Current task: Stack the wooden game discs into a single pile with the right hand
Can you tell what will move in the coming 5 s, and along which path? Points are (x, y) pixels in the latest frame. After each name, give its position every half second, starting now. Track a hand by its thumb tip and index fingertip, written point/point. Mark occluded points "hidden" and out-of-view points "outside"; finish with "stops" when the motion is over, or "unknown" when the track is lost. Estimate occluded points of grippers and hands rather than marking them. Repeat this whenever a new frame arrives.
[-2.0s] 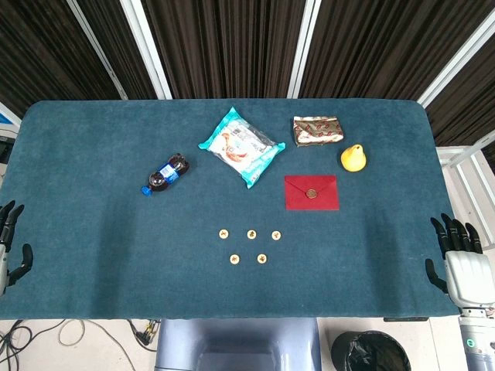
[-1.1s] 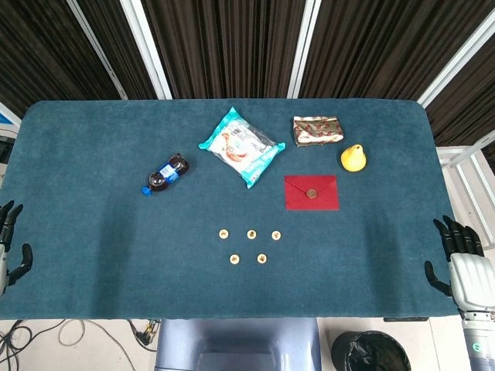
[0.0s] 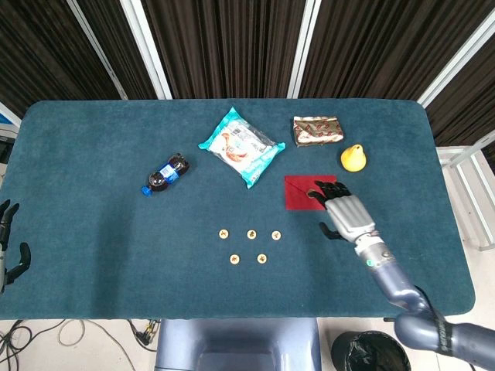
round wooden game disc: (224, 233) (224, 233) (224, 233) (224, 233) (224, 233) (224, 233) (223, 234) (222, 234) (220, 236) (233, 231) (260, 232)
right robot hand: (321, 223)/(309, 193) (267, 224)/(256, 199) (237, 238)/(225, 211) (230, 242)/(220, 223) (226, 243)/(219, 226) (225, 240)/(221, 227) (227, 240)/(223, 227) (226, 240)/(222, 228) (224, 240)/(220, 230) (237, 236)/(233, 224) (263, 237)/(260, 226)

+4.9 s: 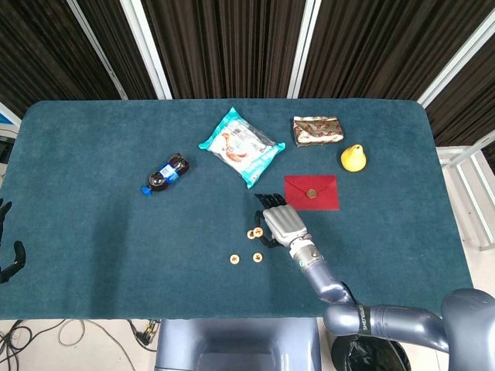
round wooden game disc: (258, 232) (268, 232) (271, 233) (275, 235) (275, 235) (275, 235) (277, 234) (275, 234) (275, 234) (275, 234) hidden
right robot hand: (261, 237)/(258, 226) (272, 237)/(268, 226) (274, 239)/(271, 227) (278, 240)/(275, 228) (278, 240)/(275, 229) (278, 240)/(275, 229) (280, 240)/(278, 228) (279, 240)/(276, 228) (278, 240)/(275, 227) (268, 237)/(260, 215) (258, 241)/(251, 221)

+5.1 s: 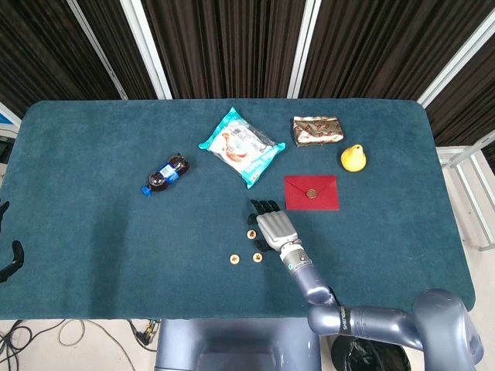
round wooden game disc: (251, 234) (251, 234) (251, 234) (251, 237) (251, 237) (262, 229) (271, 231) (275, 232) stops
right robot hand: (256, 242)/(250, 223) (256, 242)/(252, 227) (256, 241)/(252, 228) (255, 242)/(252, 230) (254, 243)/(251, 231) (266, 235)/(262, 223) (275, 237)/(272, 225) (279, 237)/(275, 226) stops

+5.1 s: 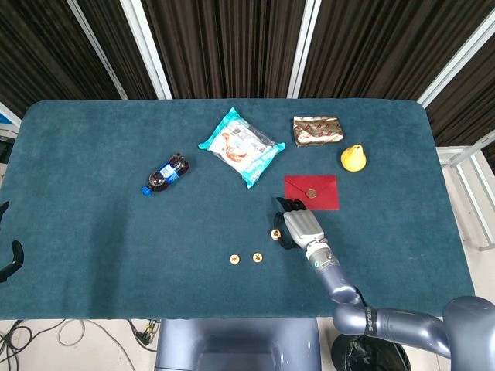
right robot hand: (279, 240)/(276, 226) (277, 236)/(272, 218) (275, 250)/(267, 231) (271, 262)/(261, 242) (264, 264)/(256, 246) (263, 267)/(254, 249) (263, 267)/(256, 251) (260, 264)/(255, 250) stops

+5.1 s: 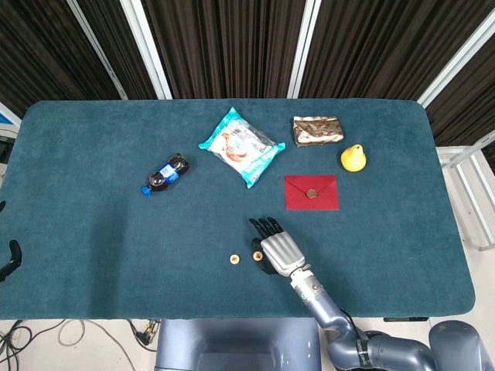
round wooden game disc: (258, 256) (264, 237) (272, 226) (275, 230) stops
right robot hand: (260, 262)/(255, 250) (267, 243)/(262, 230) (275, 233)/(271, 220) (277, 236)/(272, 224) (278, 238)/(274, 226) (278, 239)/(274, 227) (278, 240)/(274, 227) (274, 241)/(268, 223) (259, 255)/(249, 235) (244, 269)/(232, 249) (241, 271)/(229, 251)

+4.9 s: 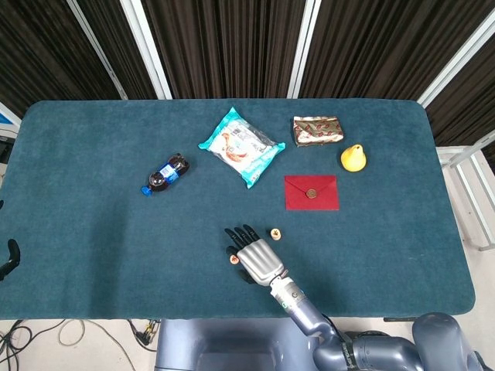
round wooden game disc: (234, 259) (234, 259) (234, 260) (235, 262) (236, 264) (236, 265) (241, 253) (269, 231) (276, 232) stops
right robot hand: (241, 271)/(228, 251) (243, 269)/(233, 251) (242, 268)/(234, 252) (240, 269)/(234, 255) (239, 271)/(234, 257) (239, 271)/(234, 258) (244, 259)/(239, 247) (272, 237)/(268, 225) (278, 238)/(275, 226) stops

